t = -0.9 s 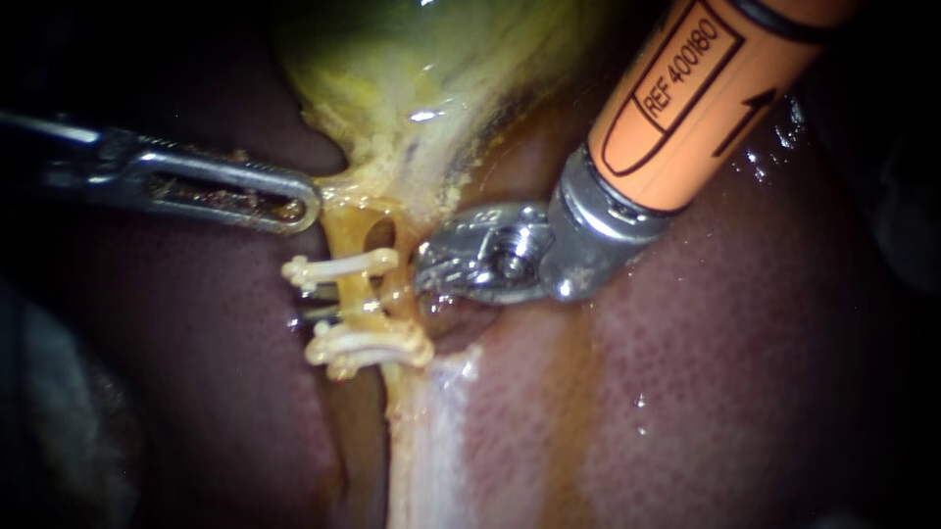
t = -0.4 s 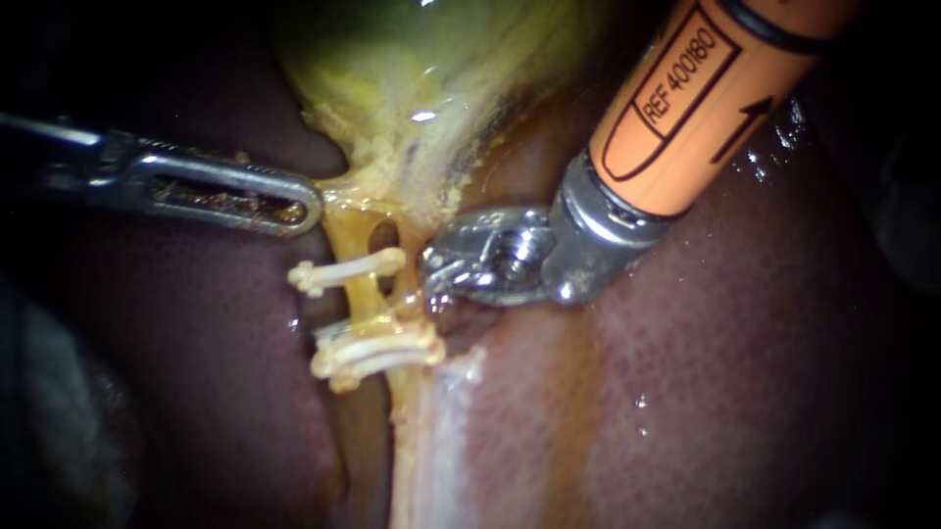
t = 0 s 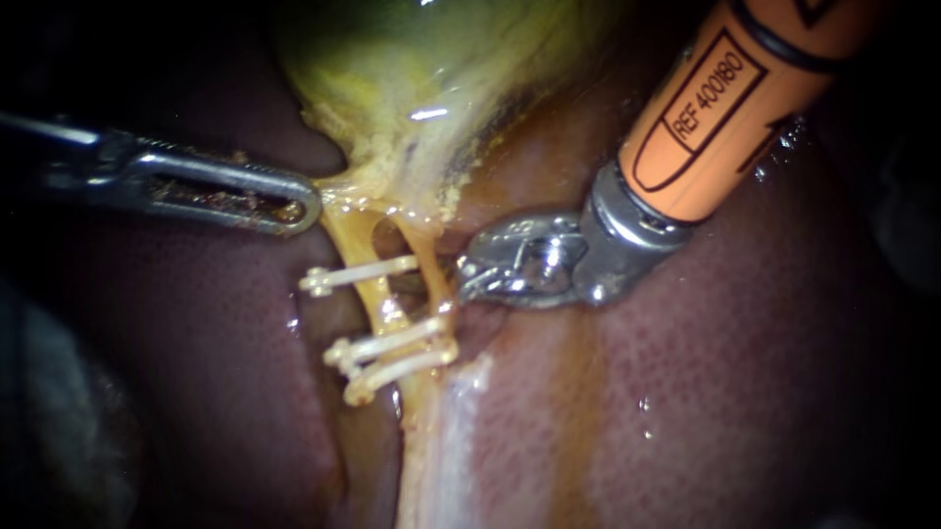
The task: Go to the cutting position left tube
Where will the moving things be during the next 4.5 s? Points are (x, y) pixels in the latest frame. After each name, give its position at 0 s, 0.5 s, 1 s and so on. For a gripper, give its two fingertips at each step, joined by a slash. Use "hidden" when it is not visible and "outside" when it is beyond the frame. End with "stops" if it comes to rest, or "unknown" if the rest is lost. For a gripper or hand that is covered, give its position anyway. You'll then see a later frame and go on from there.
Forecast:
yellowish tube with white clips: (378, 303) (369, 298) (369, 298) (369, 298) (369, 298) (369, 298) (369, 298) (360, 300) (351, 301) (344, 303)
right gripper (scissors): (372, 285)/(365, 344) (428, 279)/(428, 350) (435, 277)/(439, 349) (424, 277)/(427, 349) (397, 282)/(390, 354) (373, 284)/(357, 351) (350, 287)/(329, 356) (314, 292)/(299, 359) (279, 298)/(269, 363) (250, 303)/(246, 366)

